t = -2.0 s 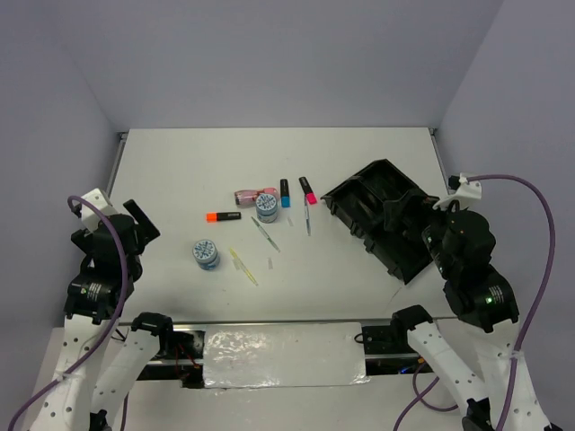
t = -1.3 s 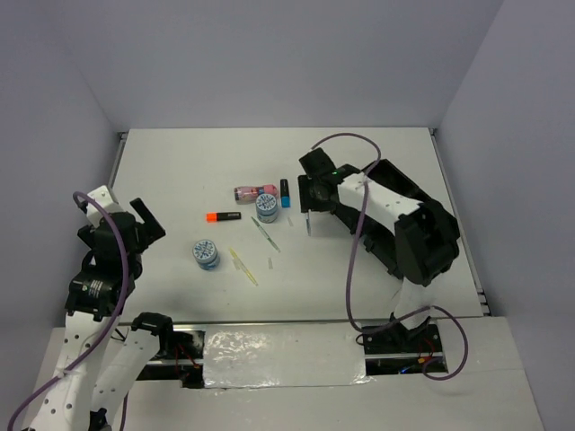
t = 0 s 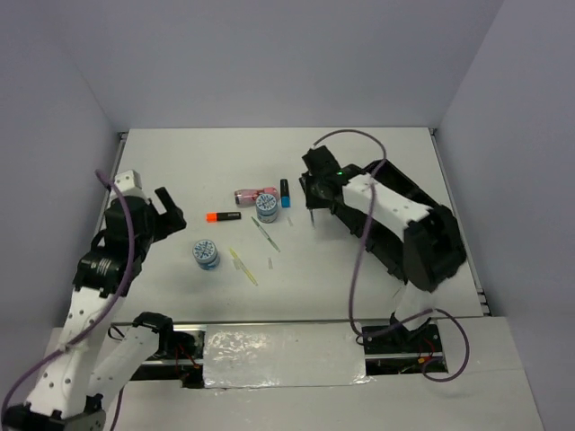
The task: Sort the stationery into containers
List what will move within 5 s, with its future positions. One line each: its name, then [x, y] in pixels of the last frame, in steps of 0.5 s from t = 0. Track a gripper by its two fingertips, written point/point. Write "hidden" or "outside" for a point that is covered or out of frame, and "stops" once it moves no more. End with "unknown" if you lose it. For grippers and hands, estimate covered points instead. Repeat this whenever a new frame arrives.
blue pen: [310, 208] [356, 209] [373, 224] [365, 230] [360, 231] [347, 235] [301, 255] [271, 251] [266, 250] [269, 244] [272, 237]
clear pen cap: [290, 221] [290, 221] [290, 221] [290, 221] hidden hidden hidden hidden hidden [263, 200] [267, 203]
robot's left gripper: [150, 222]/[182, 210] [276, 206]/[295, 203] [287, 213]/[301, 210] [281, 214]/[292, 211] [285, 219]/[292, 217] [297, 224]/[297, 224] [271, 183]/[271, 183] [260, 196]/[260, 196] [259, 197]/[259, 197] [262, 198]/[263, 198] [266, 200]/[266, 200]
robot's right gripper: [310, 206]/[312, 206] [360, 213]/[362, 213] [372, 222]/[374, 222] [364, 229]/[366, 229] [361, 230]/[363, 230] [355, 229]/[357, 229] [295, 264]/[296, 263] [269, 248]/[270, 247] [264, 250]/[266, 249] [267, 244]/[269, 242] [269, 238]/[270, 237]

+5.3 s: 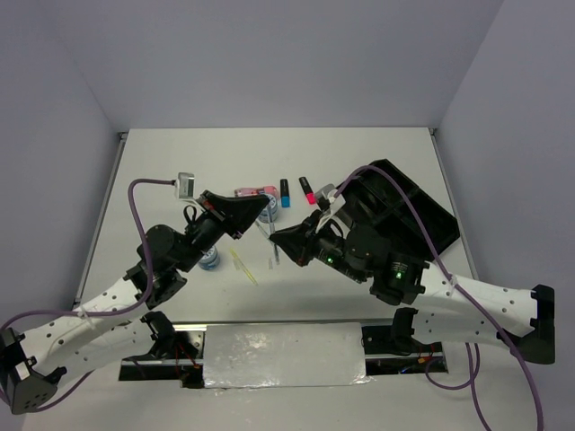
blue pen: [273, 233] [273, 233] [272, 233] [271, 233] [271, 229] [270, 225] [285, 220] [332, 214] [374, 220] [369, 201] [359, 201]
clear pen cap: [269, 204] [268, 205] [267, 206] [267, 207] [264, 206] [260, 204] [274, 199] [320, 191] hidden hidden hidden
robot's left gripper: [267, 198]/[267, 198] [267, 199]/[271, 201] [276, 209]/[277, 211] [269, 204]/[277, 219] [260, 183]/[270, 195] [276, 198]/[276, 198] [265, 183]/[265, 183] [187, 159]/[220, 145] [182, 212]/[218, 208] [185, 224]/[221, 225] [183, 226]/[218, 228]
robot's right gripper: [271, 232]/[273, 231] [268, 226]/[270, 224] [262, 224]/[267, 219] [258, 227]/[260, 224] [258, 227]/[260, 225] [261, 227]/[263, 225] [254, 211]/[256, 208] [324, 209]/[327, 208] [379, 209]/[382, 208] [362, 186]/[365, 185] [353, 193]/[355, 192]

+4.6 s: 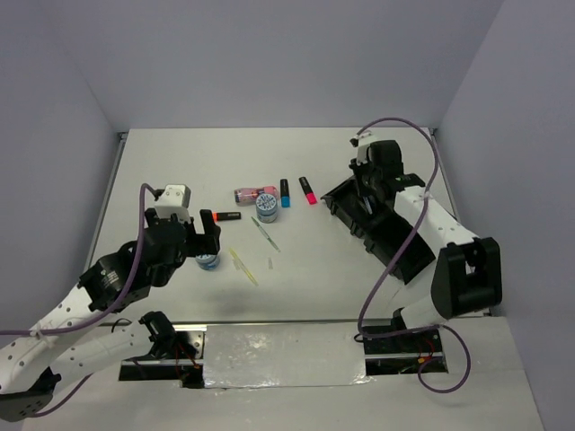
blue pen: [364, 194] [357, 203] [353, 206] stops
green pen: [266, 234] [266, 234] [266, 234] [266, 234] [266, 234] [265, 234] [286, 232] [327, 227] [358, 226] [352, 229] [338, 233]
robot's left gripper: [184, 225]/[219, 227] [183, 227]/[219, 229] [184, 227]/[219, 229] [156, 236]/[191, 224] [173, 246]/[207, 239] [180, 245]/[214, 239] [181, 244]/[215, 239] [236, 243]/[257, 242] [259, 258]/[277, 258] [261, 260]/[275, 260] [269, 260]/[269, 260]
robot's right gripper: [357, 184]/[360, 183] [352, 194]/[355, 194] [346, 188]/[370, 183] [268, 226]/[292, 213] [263, 235]/[275, 228] [263, 236]/[269, 232] [256, 234]/[256, 234] [354, 201]/[354, 201] [358, 225]/[358, 225] [354, 228]/[354, 228] [341, 230]/[341, 230]

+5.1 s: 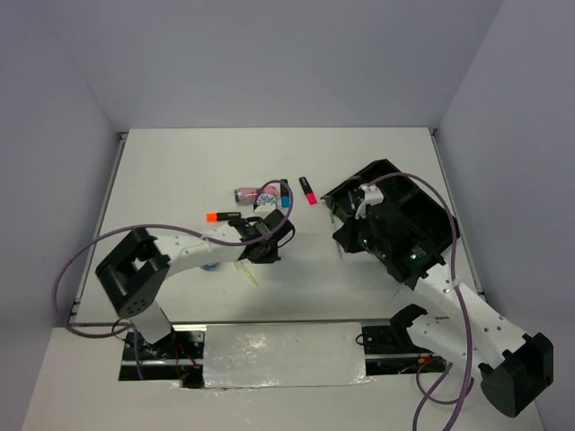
green pen: [335, 233] [308, 242] [281, 250] [278, 249] [278, 246] [274, 228] [272, 226] [272, 229] [269, 223] [267, 219] [260, 210]
clear pen cap: hidden hidden [270, 210] [271, 213] [273, 216] [268, 202] [267, 202] [268, 207] hidden hidden [249, 187]
robot's left gripper: [269, 257]/[269, 257] [275, 207]/[275, 207] [268, 205]/[268, 205] [268, 207]/[268, 207] [271, 212]/[271, 212] [270, 215]/[277, 217] [274, 220]/[275, 221] [268, 211]/[281, 228] [263, 184]/[276, 195] [273, 201]/[275, 203] [257, 183]/[259, 185]
robot's right gripper: [336, 234]/[336, 234] [286, 259]/[286, 259] [278, 252]/[278, 252] [277, 247]/[277, 247] [278, 244]/[278, 244] [274, 229]/[274, 229] [267, 234]/[273, 228] [259, 241]/[261, 239] [259, 244]/[260, 241] [260, 242]/[262, 240] [252, 227]/[253, 224]

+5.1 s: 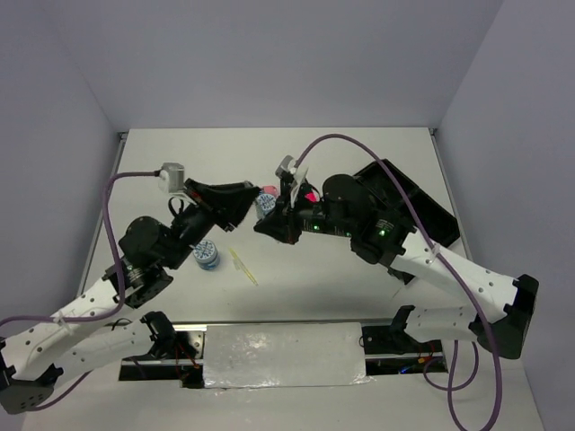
green pen: [258, 208] [353, 191] [362, 187] [354, 205] [349, 207] stops
yellow pen: [243, 267] [243, 267] [243, 267] [243, 267] [243, 267] [243, 267] [243, 267] [243, 267] [246, 260] [251, 253] [274, 245]
clear pen cap: [249, 187] [352, 171] [361, 169] [349, 189] [345, 198] stops
robot's left gripper: [252, 184]/[261, 188] [183, 183]/[218, 175] [189, 228]/[224, 228] [189, 232]/[224, 232] [176, 235]/[212, 231] [137, 242]/[173, 232] [141, 240]/[178, 232] [141, 240]/[178, 232] [141, 240]/[178, 232] [142, 240]/[179, 232] [176, 239]/[212, 234]
robot's right gripper: [256, 223]/[257, 220] [362, 202]/[365, 201] [361, 198]/[364, 198] [354, 206]/[367, 205] [305, 205]/[325, 197] [248, 264]/[257, 257] [244, 267]/[251, 261] [244, 269]/[251, 263] [247, 264]/[253, 259] [247, 256]/[252, 252] [272, 246]/[272, 246]

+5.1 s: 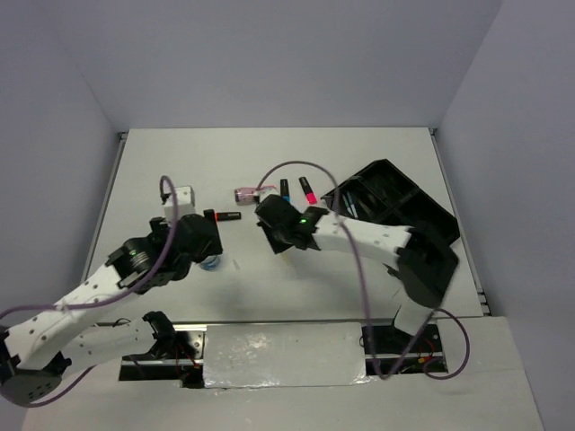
yellow pen: [277, 244] [319, 233] [317, 240] [314, 241] [302, 255] [277, 267] [271, 257] [270, 255] [270, 249] [267, 237] [264, 229]
clear pen cap: [236, 264] [236, 264] [236, 264] hidden hidden hidden [266, 221] [268, 223] [267, 223] [262, 211] [260, 203]
robot's left gripper: [181, 240]/[216, 235] [224, 257]/[243, 250] [229, 260]/[242, 255] [231, 264]/[240, 261] [241, 259]/[244, 258] [259, 209]/[261, 209] [263, 216]/[265, 216] [266, 218]/[268, 218] [266, 217]/[268, 218] [265, 220]/[266, 221] [263, 222]/[265, 224]
robot's right gripper: [276, 242]/[276, 242] [320, 233]/[320, 233] [317, 237]/[317, 237] [314, 237]/[314, 237] [303, 256]/[303, 256] [276, 266]/[276, 266] [271, 257]/[271, 257] [270, 255]/[270, 255] [269, 244]/[269, 244] [263, 228]/[263, 228] [259, 232]/[261, 229]

